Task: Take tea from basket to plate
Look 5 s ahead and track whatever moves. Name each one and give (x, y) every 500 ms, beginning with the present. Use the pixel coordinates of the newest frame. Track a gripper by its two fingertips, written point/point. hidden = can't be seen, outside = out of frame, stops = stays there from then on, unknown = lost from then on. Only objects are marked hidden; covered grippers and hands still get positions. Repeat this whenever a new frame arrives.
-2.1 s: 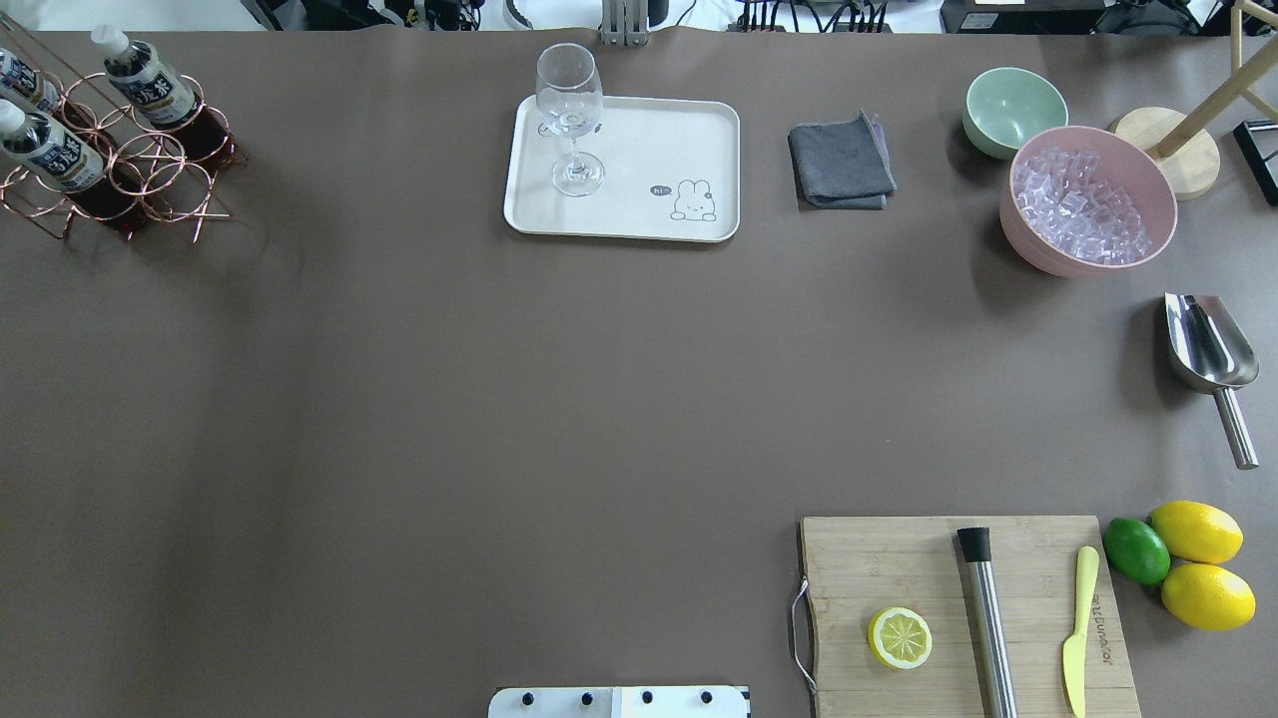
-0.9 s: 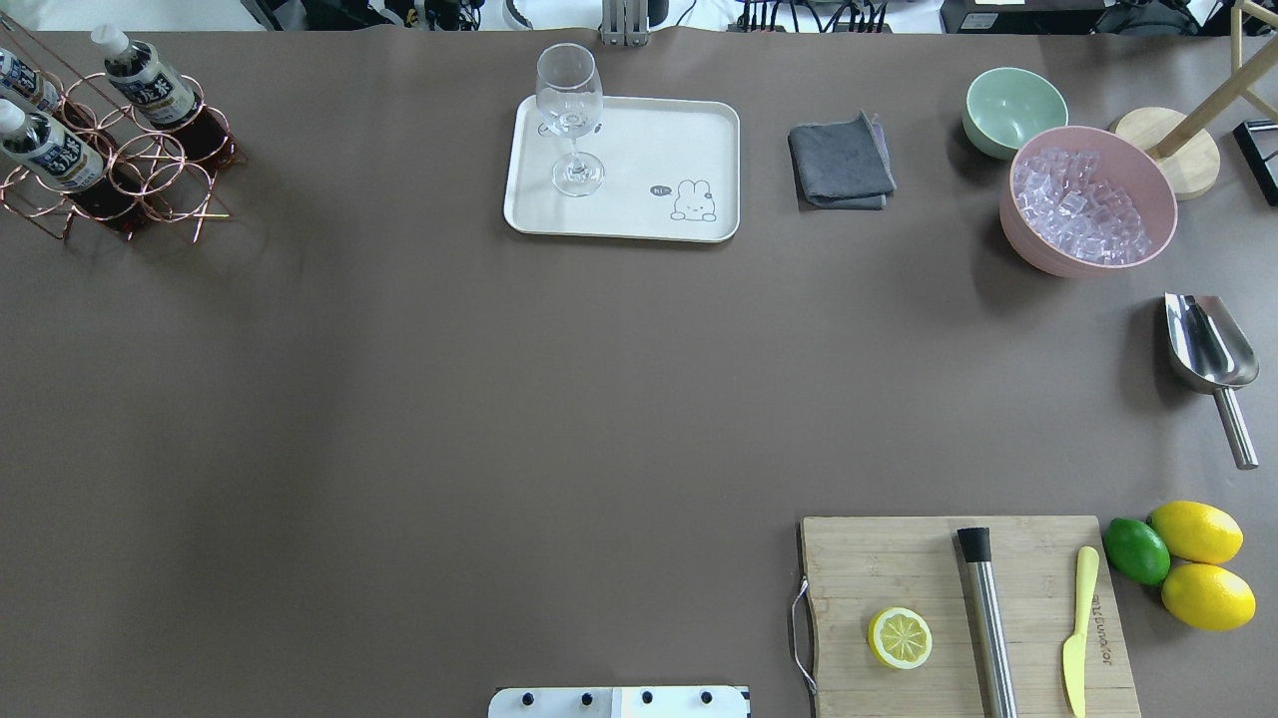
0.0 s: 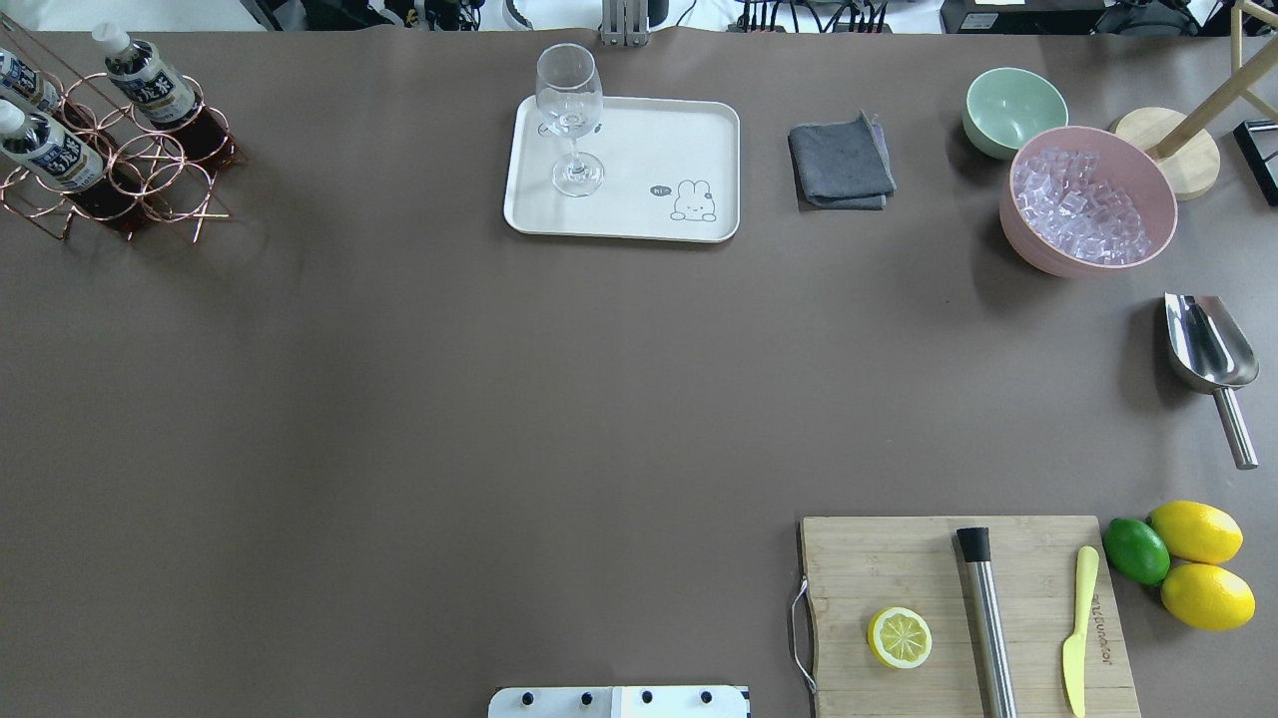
copper wire basket: (106, 146) (106, 146) (106, 146) (100, 148) (93, 151) (91, 151) (109, 140) (201, 188) (315, 252) (432, 317) (520, 394)
tea bottle with white cap: (168, 100) (168, 100) (168, 100) (163, 101) (157, 102) (157, 102) (185, 90) (285, 132) (403, 194) (521, 259) (607, 335)
tea bottle with white cap: (74, 170) (74, 170) (74, 170) (68, 171) (61, 172) (60, 171) (84, 154) (180, 199) (301, 267) (425, 338) (518, 419)
tea bottle with white cap: (40, 100) (40, 100) (40, 100) (34, 100) (27, 101) (24, 98) (36, 77) (123, 119) (237, 186) (355, 257) (443, 342)
robot's left gripper: outside outside outside outside outside outside outside (61, 5)/(55, 26) (216, 102)/(210, 124) (366, 182)/(363, 206) (467, 270)/(466, 295)

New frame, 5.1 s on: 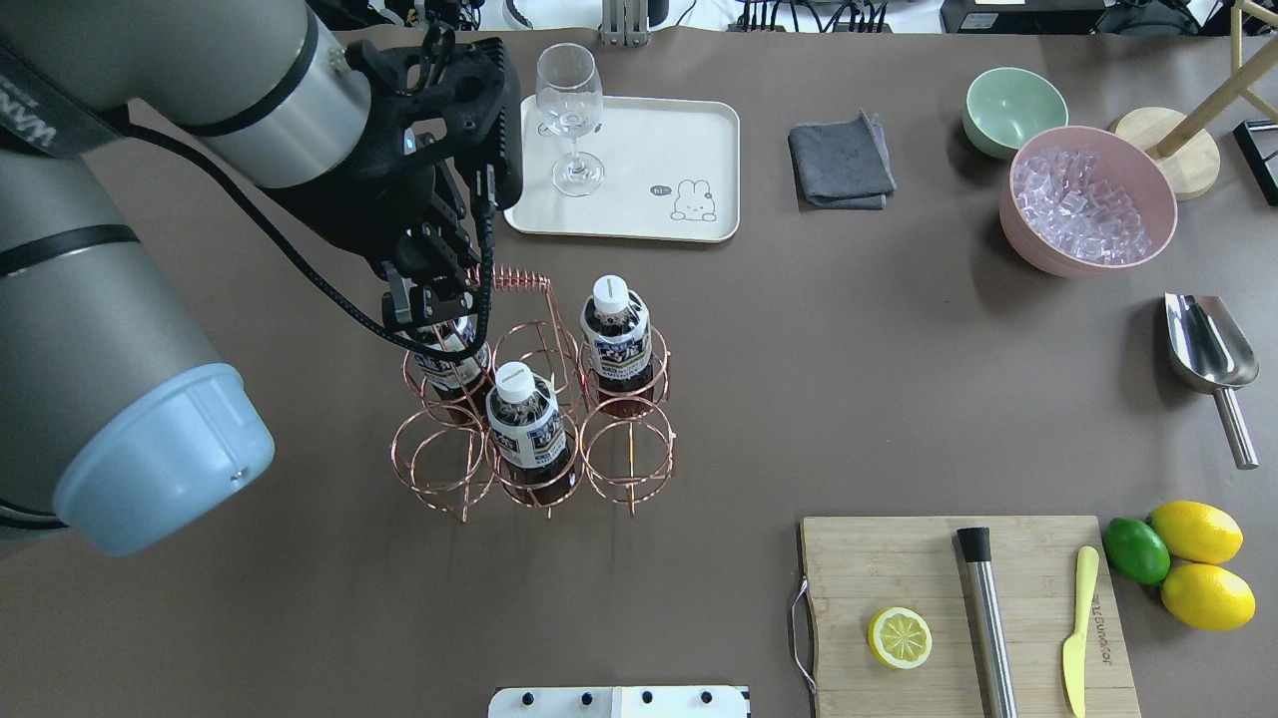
copper wire basket: (533, 409) (565, 434) (581, 437) (578, 419) (573, 432) stops
tea bottle with white cap: (619, 349) (648, 374) (662, 375) (656, 360) (651, 376) stops
tea bottle with white cap: (531, 435) (564, 462) (579, 464) (576, 447) (571, 463) stops
tea bottle with white cap: (455, 359) (480, 388) (492, 393) (487, 375) (482, 386) (481, 392) stops
robot's left gripper: (479, 282)/(478, 307) (530, 326)/(530, 351) (543, 334)/(543, 359) (540, 329)/(541, 354) (542, 334)/(543, 359) stops
robot's right gripper: outside outside outside (1157, 208)/(1226, 190) (997, 136)/(1056, 111) (846, 172)/(903, 137) (725, 255)/(790, 209) (654, 306)/(724, 254) (630, 333)/(696, 284) (621, 360)/(686, 310) (635, 343)/(672, 315)

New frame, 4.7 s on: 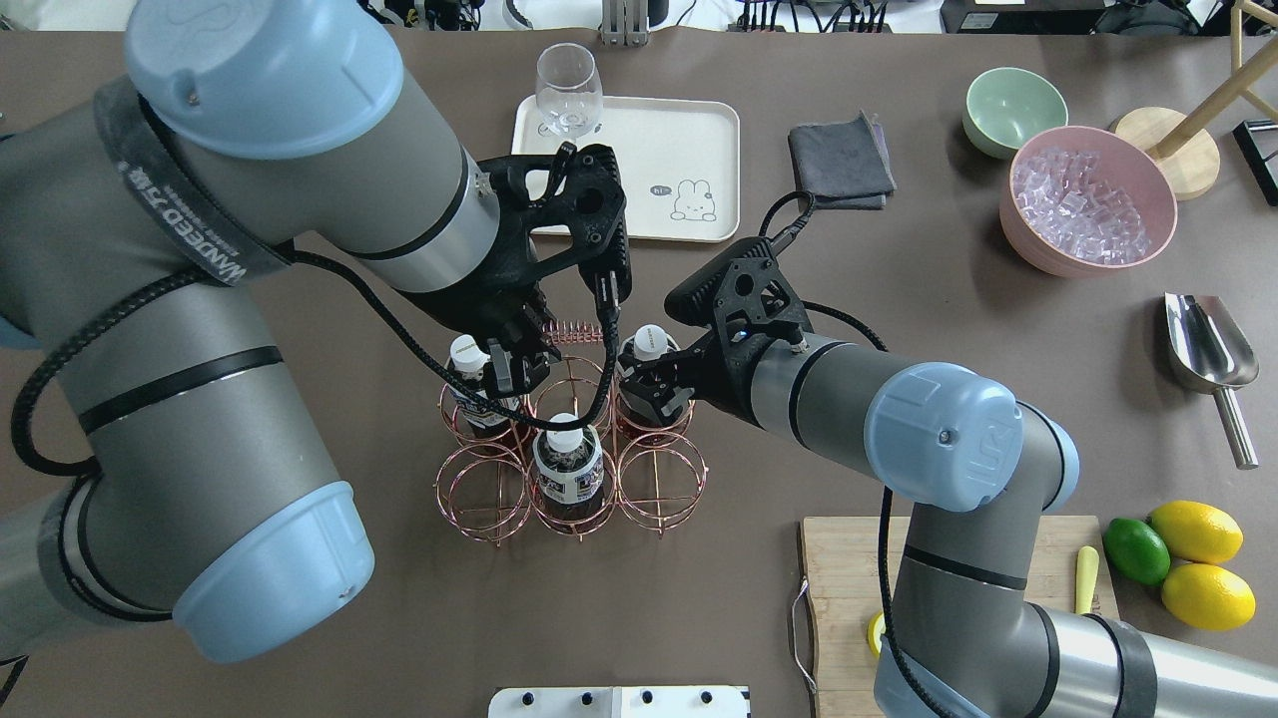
copper wire basket: (571, 441) (577, 438) (579, 435) (579, 435) (575, 436) (571, 437) (571, 437) (571, 437) (571, 437) (569, 418) (526, 323)
tea bottle with white cap: (649, 383) (656, 373) (654, 356) (661, 331) (705, 236) (746, 141) (729, 126) (711, 111) (698, 106) (691, 111) (689, 113)
tea bottle with white cap: (569, 473) (578, 468) (581, 465) (581, 465) (576, 466) (571, 467) (570, 469) (569, 472) (569, 473) (567, 448) (527, 353)
tea bottle with white cap: (481, 393) (484, 399) (485, 398) (485, 395) (483, 392) (481, 389) (481, 391) (481, 392) (481, 393) (474, 379) (438, 284)
robot's left gripper: (550, 337)/(550, 362) (548, 336)/(550, 360) (547, 333)/(548, 358) (547, 330)/(548, 354) (547, 329)/(548, 354) (546, 328)/(547, 353) (538, 329)/(540, 354) (537, 330)/(538, 354) (533, 331)/(534, 356) (516, 299)/(518, 323) (468, 220)/(471, 245)
robot's right gripper: (623, 361)/(685, 312) (641, 333)/(667, 313) (639, 316)/(665, 296) (644, 280)/(673, 260) (666, 175)/(698, 155) (751, 35)/(783, 17) outside (708, 30)/(734, 16) (687, 36)/(712, 23) (682, 53)/(706, 40) (679, 58)/(703, 45)

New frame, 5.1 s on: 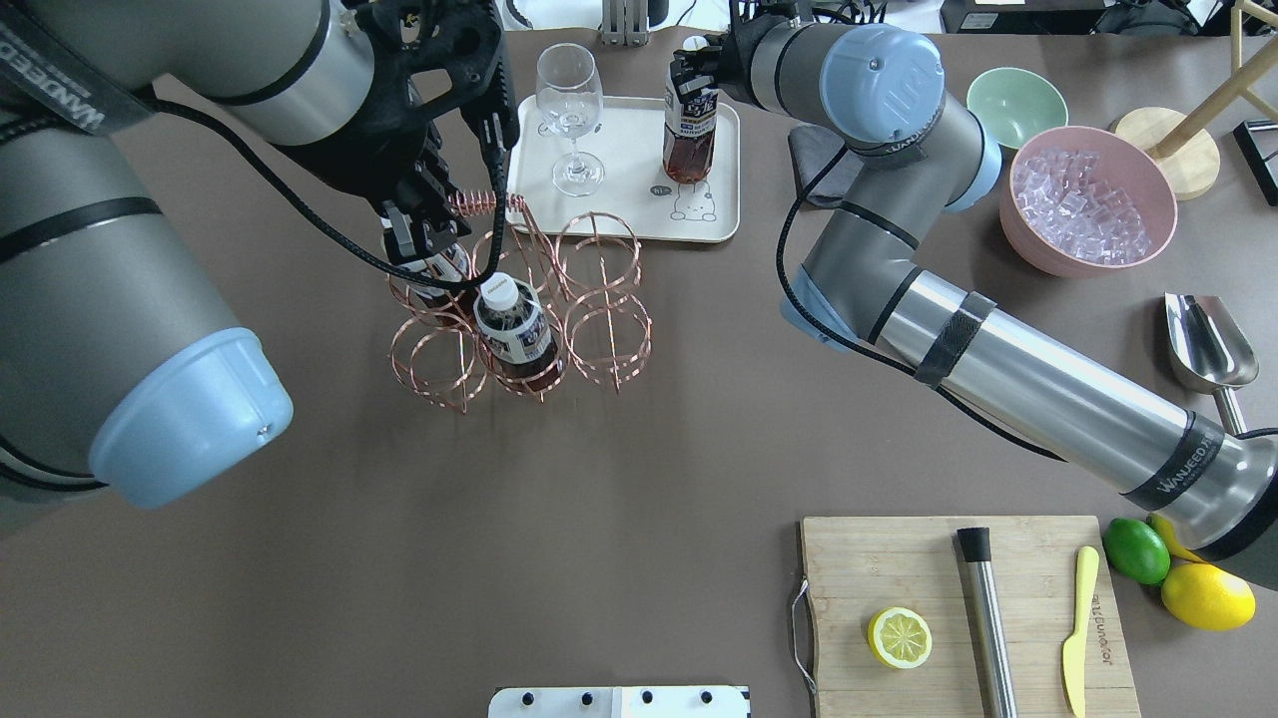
copper wire basket: (517, 305) (422, 255) (310, 189) (190, 117) (116, 100) (108, 103) (125, 117) (136, 128) stops
tea bottle with white cap: (519, 335) (415, 274) (294, 205) (164, 133) (85, 113) (77, 114) (96, 126) (106, 135) stops
tea bottle with white cap: (431, 265) (334, 206) (224, 139) (107, 70) (34, 50) (29, 50) (48, 57) (58, 68) stops
robot's left gripper: (457, 208)/(460, 233) (344, 104)/(344, 128) outside/(188, 13) outside outside outside outside outside outside outside outside
robot's right gripper: (679, 58)/(703, 45) (662, 64)/(720, 35) (672, 15)/outside outside (1108, 13)/outside outside outside outside outside outside outside

